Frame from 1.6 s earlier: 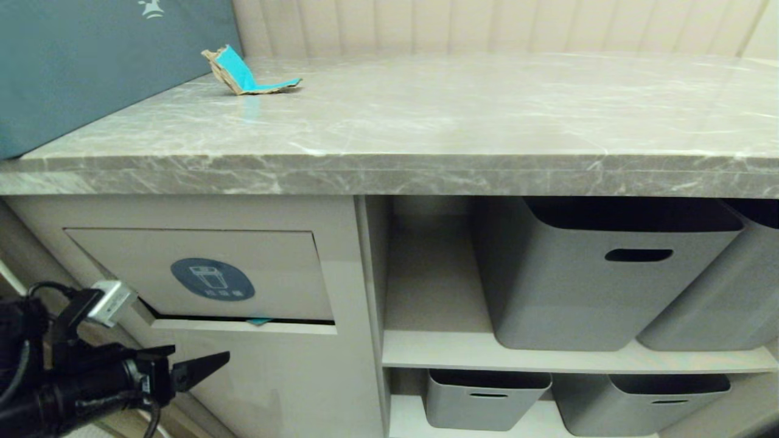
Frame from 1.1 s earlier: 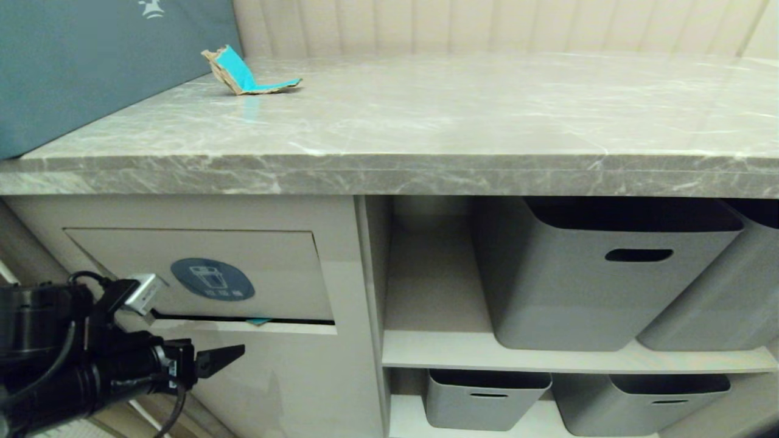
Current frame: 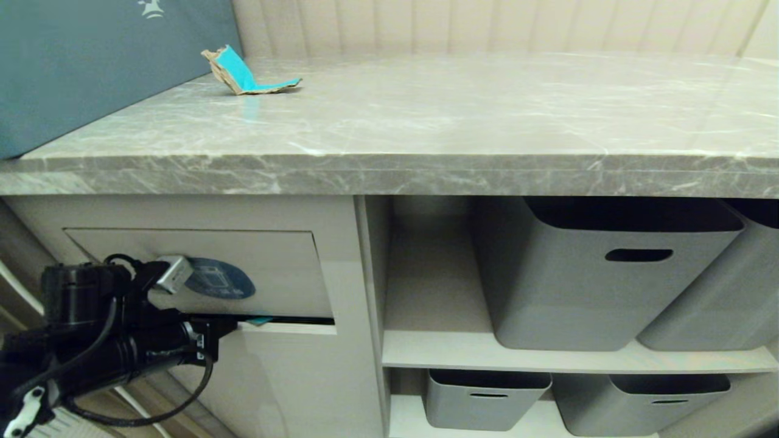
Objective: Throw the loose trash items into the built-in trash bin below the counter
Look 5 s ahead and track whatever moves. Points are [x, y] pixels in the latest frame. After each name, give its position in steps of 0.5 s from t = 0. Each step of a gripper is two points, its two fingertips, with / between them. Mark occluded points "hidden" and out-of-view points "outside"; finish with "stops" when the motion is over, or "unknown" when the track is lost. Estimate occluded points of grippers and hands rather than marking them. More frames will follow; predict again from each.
bent teal cardboard scrap: [247, 77] [247, 77] [247, 77] [247, 77] [247, 77] [247, 77] [247, 77] [247, 77] [247, 77] [248, 79] [259, 115]
small teal scrap: [258, 321] [262, 318] [266, 315] [270, 311] hidden hidden hidden hidden hidden hidden hidden
trash bin flap with blue label: [209, 273] [208, 266] [208, 259] [207, 254] [209, 266] [212, 267] [208, 275] [208, 276] [209, 274] [210, 275] [223, 297]
robot's left gripper: [232, 318]/[233, 318] [242, 320]/[243, 320] [245, 314]/[246, 314] [248, 311]/[249, 311] [236, 330]/[237, 330] [206, 362]/[208, 362] [127, 399]/[129, 399] outside outside outside outside

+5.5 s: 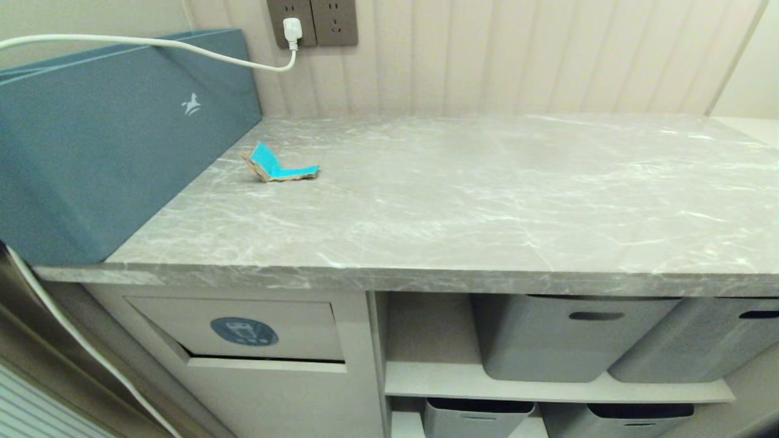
bent teal cardboard scrap: [278, 167] [289, 208] [302, 242] [305, 251] stops
trash bin flap with blue label: [241, 328] [256, 353] [269, 372] [272, 379] stops
robot's left gripper: outside outside outside outside outside/[8, 305] [167, 159]/[227, 170] [227, 172]/[289, 186] [253, 196]/[308, 210] [268, 214]/[320, 228] [270, 226]/[322, 234] [273, 231]/[325, 238]

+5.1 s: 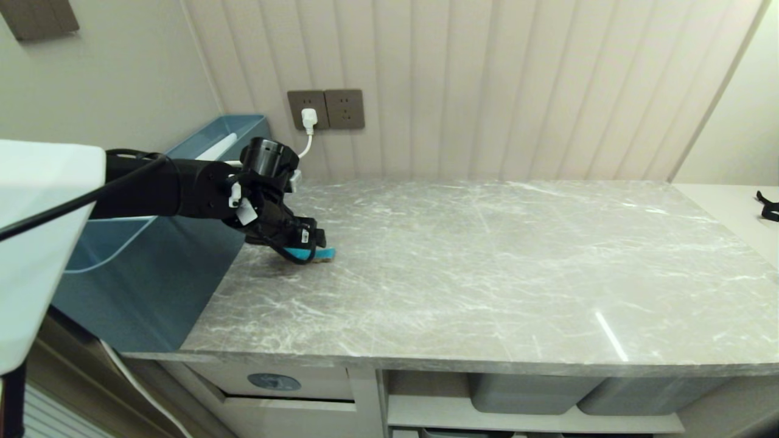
bent teal cardboard scrap: [306, 252] [307, 251] [310, 249] [262, 203] [214, 157] [55, 219] [12, 325] [21, 355] [40, 379] hidden hidden
trash bin flap with blue label: [273, 380] [273, 380] [273, 380] [273, 380] [273, 380] [273, 380] [273, 380] [273, 380] [268, 373] [258, 356] [244, 333]
robot's left gripper: [273, 232]/[325, 238] [290, 236]/[315, 238] [305, 238]/[306, 238] [327, 201]/[328, 201] [278, 115]/[279, 115] [5, 211]/[8, 212] outside outside outside [29, 415]/[32, 415] outside

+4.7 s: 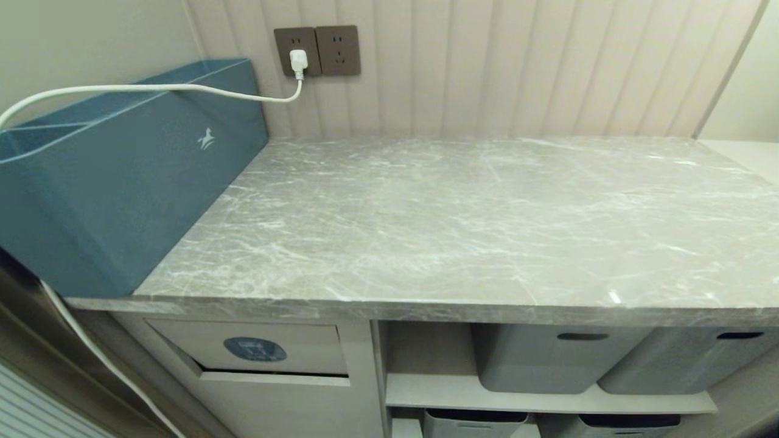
bent teal cardboard scrap: hidden hidden hidden hidden [125, 363] [162, 347] [195, 318] [213, 296] [232, 291] [255, 303] [262, 313]
trash bin flap with blue label: [252, 347] [236, 320] [218, 288] [209, 274] [209, 274] [209, 274] [210, 270] [210, 261] [209, 253] [210, 256] [211, 263]
robot's left gripper: outside outside outside outside [62, 351]/[65, 351] [147, 338]/[148, 338] [178, 312]/[179, 312] [211, 284]/[212, 284] [220, 279]/[222, 279] [208, 283]/[235, 273] [164, 313]/[210, 296]

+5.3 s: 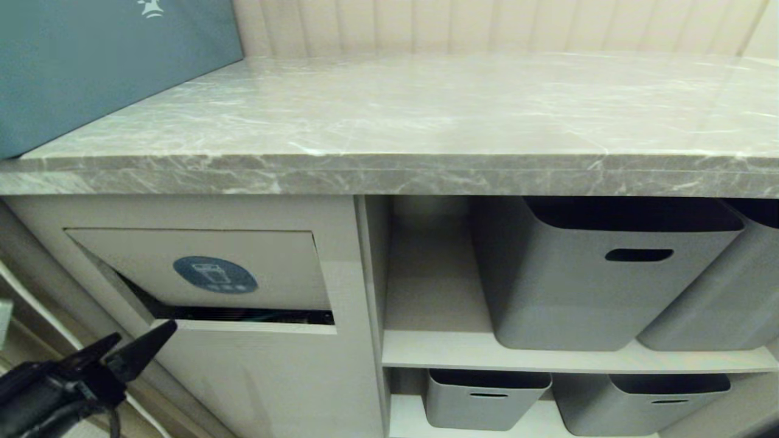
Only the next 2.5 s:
robot's left gripper: [111, 330]/[171, 316] [4, 427]/[98, 428] outside outside outside outside

